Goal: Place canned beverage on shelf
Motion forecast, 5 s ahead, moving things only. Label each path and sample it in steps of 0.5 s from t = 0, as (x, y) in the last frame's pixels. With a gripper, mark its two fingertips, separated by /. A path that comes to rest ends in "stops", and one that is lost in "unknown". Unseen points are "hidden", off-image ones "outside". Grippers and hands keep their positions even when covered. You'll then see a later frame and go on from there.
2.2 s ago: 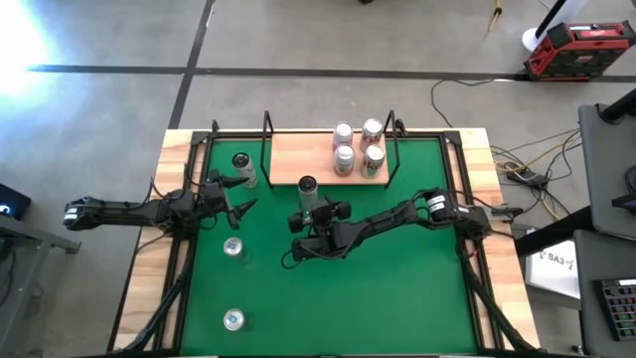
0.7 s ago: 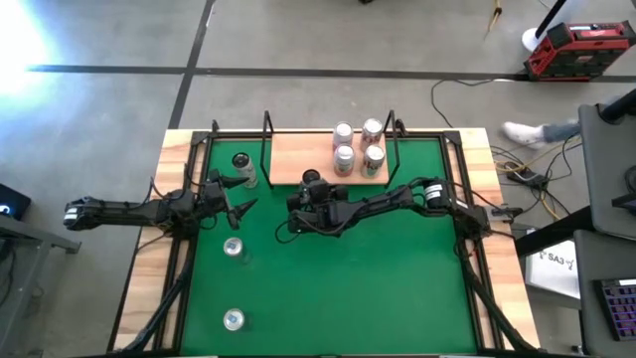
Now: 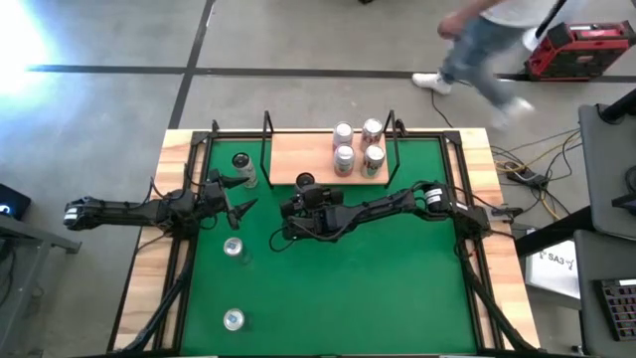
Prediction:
silver can with black lid: (307, 194) (305, 179) (304, 168) (303, 162) stops
robot's right gripper: (297, 185)/(312, 181) (292, 172)/(309, 168) (294, 159)/(310, 156) (293, 154)/(311, 152) (290, 155)/(313, 152) (291, 157)/(314, 152) (293, 154)/(317, 149) (299, 151)/(323, 143) (306, 162)/(327, 151) (300, 164)/(315, 145) (303, 151)/(315, 131)

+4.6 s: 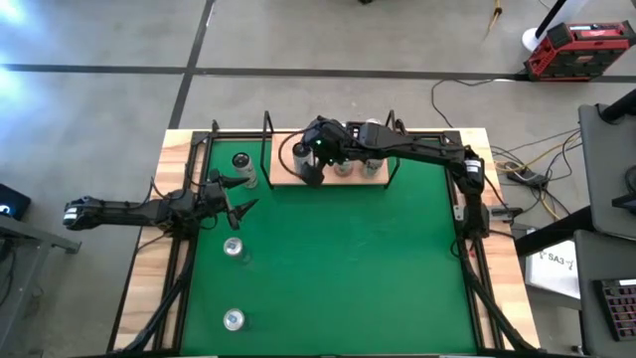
silver can with black lid: (302, 160) (302, 160) (302, 160) (302, 160) (302, 160) (302, 160) (302, 160) (302, 160) (302, 160) (303, 156) (308, 145)
robot's right gripper: (301, 166)/(313, 144) (301, 150)/(311, 129) (302, 152)/(304, 127) (312, 154)/(317, 131) (304, 158)/(310, 135) (304, 164)/(303, 139) (300, 163)/(299, 139) (300, 162)/(299, 139) (300, 161)/(300, 143) (300, 154)/(303, 138) (304, 136)/(311, 123)

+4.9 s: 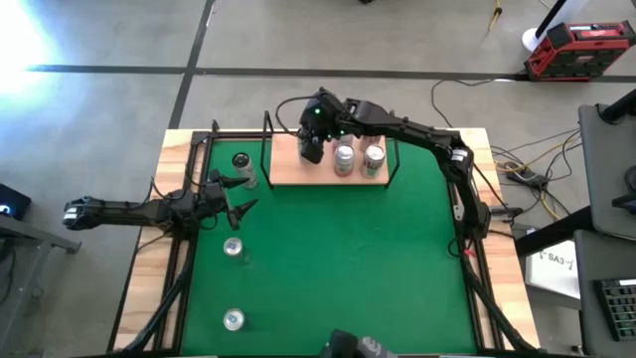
silver can with black lid: (306, 147) (314, 135) stops
robot's right gripper: (303, 140)/(308, 126) (311, 124)/(321, 113) (313, 123)/(324, 112) (312, 125)/(322, 114) (311, 125)/(322, 114) (311, 126)/(322, 114) (309, 127)/(322, 113) (306, 126)/(321, 110) (307, 124)/(323, 106) (289, 192)/(298, 169) (267, 237)/(279, 214)

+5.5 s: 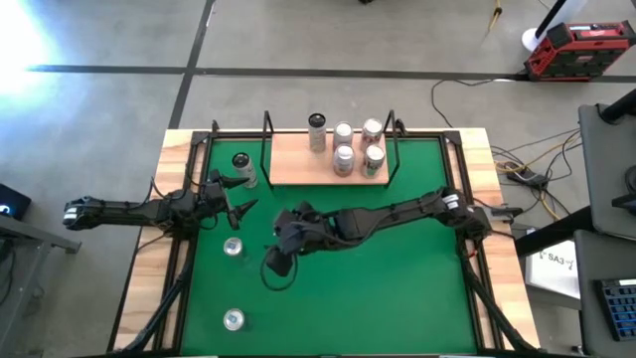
robot's left gripper: (250, 180)/(258, 199) (250, 180)/(258, 199) (250, 180)/(258, 199) (250, 180)/(258, 199) (250, 180)/(258, 199) (250, 180)/(258, 199) (250, 180)/(258, 199) (250, 180)/(258, 199) (249, 178)/(257, 195) (245, 169)/(255, 184) (226, 169)/(246, 167)
robot's right gripper: (265, 244)/(276, 224) (275, 231)/(278, 218) (339, 215)/(340, 202) (382, 207)/(383, 194) (391, 210)/(392, 198) stops

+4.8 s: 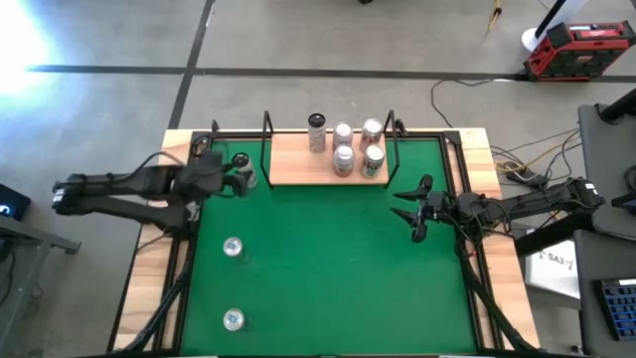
silver can with black lid: (244, 170) (244, 170) (244, 170) (244, 170) (244, 170) (244, 171) (244, 171) (246, 175) (261, 180) (284, 182) (304, 170)
robot's left gripper: (235, 165)/(253, 171) (223, 171)/(245, 164) (227, 163)/(246, 151) (235, 168)/(251, 154) (237, 175)/(252, 160) (235, 171)/(249, 159) (233, 166)/(248, 160) (232, 163)/(249, 161) (243, 185)/(260, 185) (278, 172)/(294, 176) (296, 159)/(310, 167)

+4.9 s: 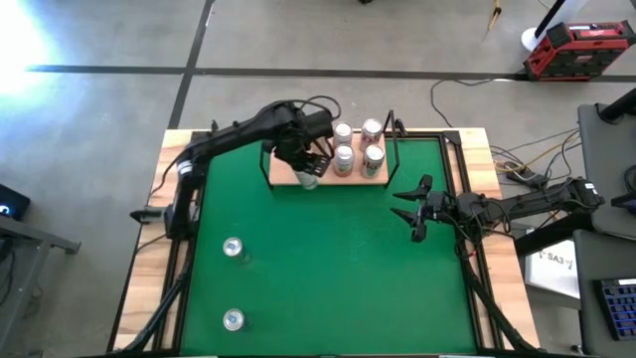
silver can with black lid: (304, 172) (302, 164) (304, 159) (308, 159) (313, 158) stops
robot's left gripper: (295, 162)/(309, 169) (296, 153)/(308, 163) (298, 147)/(308, 159) (300, 147)/(311, 159) (307, 149)/(317, 161) (310, 146)/(322, 158) (308, 141)/(325, 155) (299, 144)/(318, 157) (293, 176)/(315, 186) (246, 218)/(272, 221) (224, 235)/(249, 232)

